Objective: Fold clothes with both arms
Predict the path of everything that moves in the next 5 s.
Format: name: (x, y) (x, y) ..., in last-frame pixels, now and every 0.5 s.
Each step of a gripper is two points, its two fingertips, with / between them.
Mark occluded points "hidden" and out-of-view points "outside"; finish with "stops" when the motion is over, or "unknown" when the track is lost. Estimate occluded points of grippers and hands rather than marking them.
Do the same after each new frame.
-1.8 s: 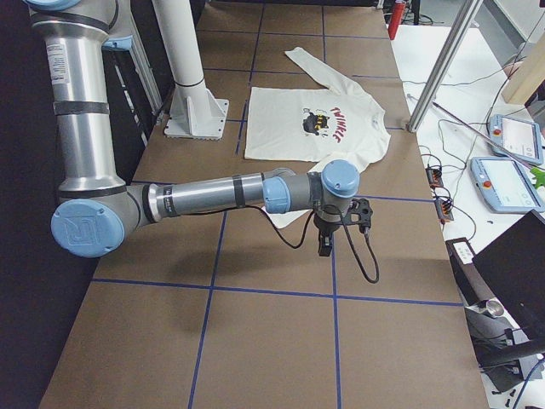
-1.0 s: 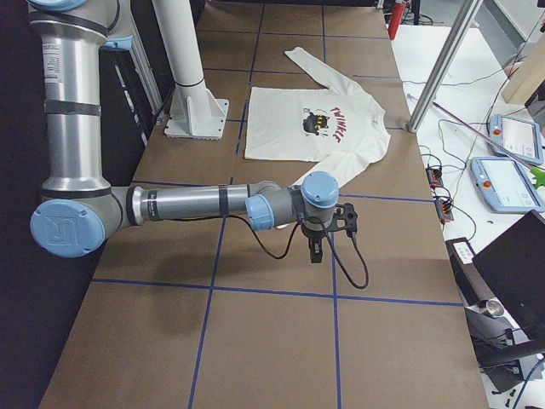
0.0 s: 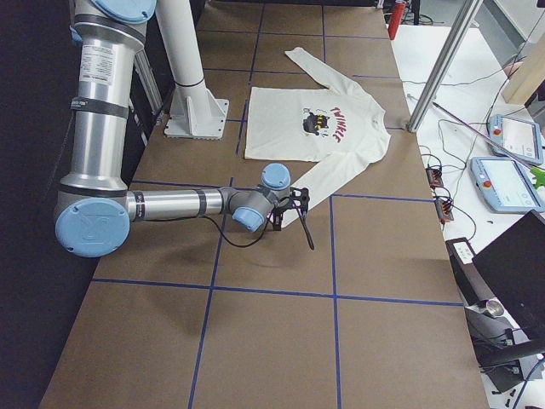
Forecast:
robot's right gripper: (281, 205)/(280, 226) (276, 215)/(274, 231) (283, 217)/(281, 233) (281, 224)/(281, 227) (280, 208)/(280, 209) (314, 144)/(314, 145) (327, 89)/(327, 89) (314, 73)/(314, 73) (307, 74)/(307, 74) (316, 72)/(316, 72) (322, 73)/(322, 74)

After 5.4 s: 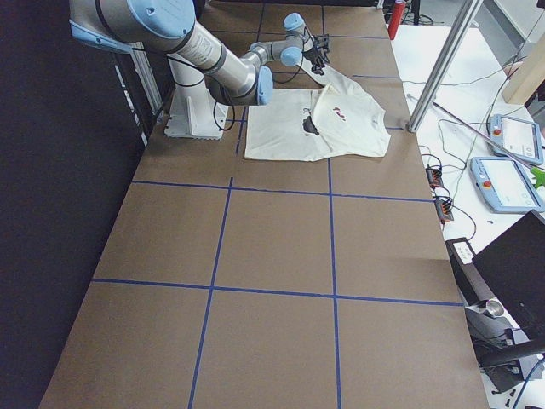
robot's left gripper: outside (314, 9)/(310, 14) (307, 33)/(306, 39) (303, 42)/(301, 48) (300, 47)/(299, 51) (301, 50)/(301, 51) (308, 50)/(308, 50) (326, 74)/(326, 74) (325, 126)/(325, 126) (325, 140)/(325, 140) (315, 116)/(317, 118)
robot's right gripper: (324, 66)/(323, 74) (328, 59)/(325, 75) (330, 82)/(327, 99) (330, 96)/(327, 112) (329, 95)/(326, 113) (329, 95)/(326, 113) (329, 101)/(326, 119) (333, 124)/(331, 143) (330, 144)/(329, 164) (328, 147)/(328, 168) (322, 143)/(320, 165)

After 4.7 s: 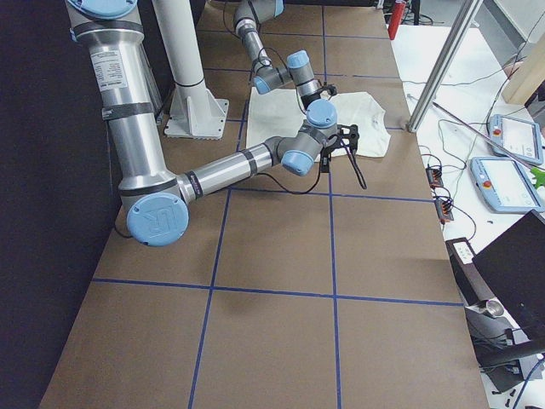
robot's left gripper: (325, 138)/(325, 138) (312, 101)/(313, 104) (305, 77)/(305, 80) (305, 76)/(305, 78) (304, 77)/(304, 79) (303, 77)/(304, 79) (303, 77)/(304, 80) (296, 81)/(299, 84) (272, 85)/(275, 90) (260, 85)/(263, 91) (253, 87)/(256, 93)
robot's right gripper: (328, 146)/(327, 168) (314, 140)/(312, 161) (282, 127)/(275, 144) (258, 137)/(249, 150) (254, 149)/(245, 161) (250, 155)/(244, 162) (247, 154)/(247, 155) (247, 142)/(247, 142) stops

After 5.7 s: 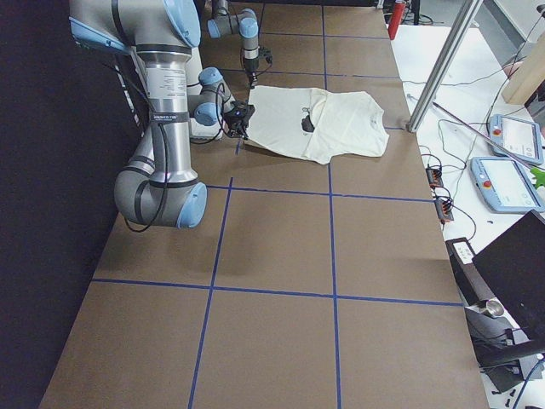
cream long-sleeve shirt: (316, 123) (306, 121) (302, 121) (314, 123) (323, 124) (327, 124) (330, 124) stops
robot's left gripper: (253, 88)/(253, 89) (245, 84)/(245, 84) (240, 76)/(240, 76) (266, 71)/(266, 71) (306, 69)/(307, 70) (322, 79)/(322, 79) (332, 82)/(333, 82) (338, 80)/(338, 80) (340, 82)/(341, 83) (344, 77)/(346, 78) (342, 74)/(345, 77)
robot's right gripper: (247, 139)/(247, 139) (236, 138)/(236, 138) (226, 132)/(226, 132) (256, 127)/(256, 128) (308, 133)/(308, 133) (343, 137)/(343, 137) (362, 142)/(362, 142) (365, 150)/(365, 150) (363, 152)/(362, 152) (356, 137)/(355, 142) (322, 138)/(319, 146)

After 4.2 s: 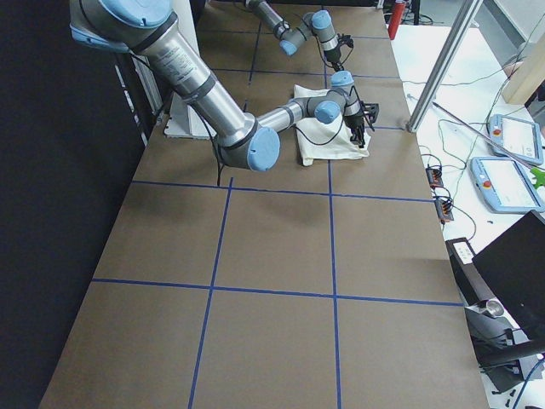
cream long-sleeve shirt: (331, 125) (331, 125) (331, 125) (331, 125) (331, 125) (331, 125) (331, 125) (331, 124) (312, 132) (283, 144) (278, 146)
robot's left gripper: (342, 80)/(343, 81) (343, 76)/(345, 78) (342, 73)/(345, 75) (342, 71)/(345, 73) (342, 71)/(344, 73) (342, 71)/(344, 73) (341, 71)/(344, 74) (341, 71)/(343, 74) (341, 72)/(343, 74) (341, 71)/(344, 73) (332, 74)/(335, 74)
robot's right gripper: (363, 147)/(362, 148) (339, 136)/(336, 142) (314, 142)/(310, 150) (311, 148)/(307, 155) (312, 151)/(308, 158) (313, 153)/(310, 160) (312, 156)/(311, 158) (310, 151)/(310, 151) (274, 148)/(274, 148) (220, 143)/(220, 143) (218, 131)/(212, 142)

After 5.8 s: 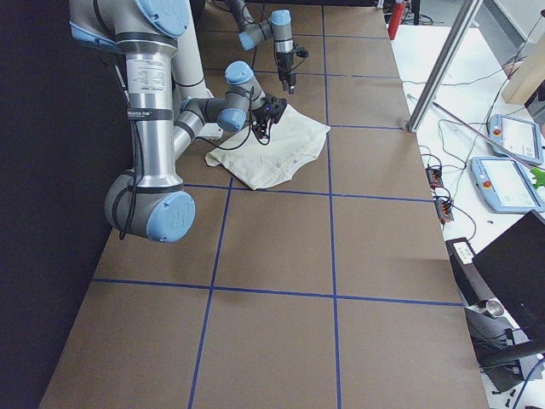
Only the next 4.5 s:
cream long-sleeve shirt: (272, 148) (272, 148) (277, 146) (292, 136) (306, 129) (317, 124) stops
robot's left gripper: (288, 90)/(293, 93) (280, 100)/(286, 104) (284, 102)/(286, 104) (304, 96)/(304, 96) (348, 97)/(348, 97) (362, 95)/(364, 96) (340, 83)/(345, 84) stops
robot's right gripper: (277, 118)/(267, 137) (282, 122)/(273, 140) (283, 122)/(273, 141) (283, 125)/(274, 143) (284, 121)/(274, 139) (280, 118)/(271, 137) (269, 121)/(261, 138) (267, 126)/(259, 141) (265, 135)/(264, 137) (267, 133)/(264, 138)

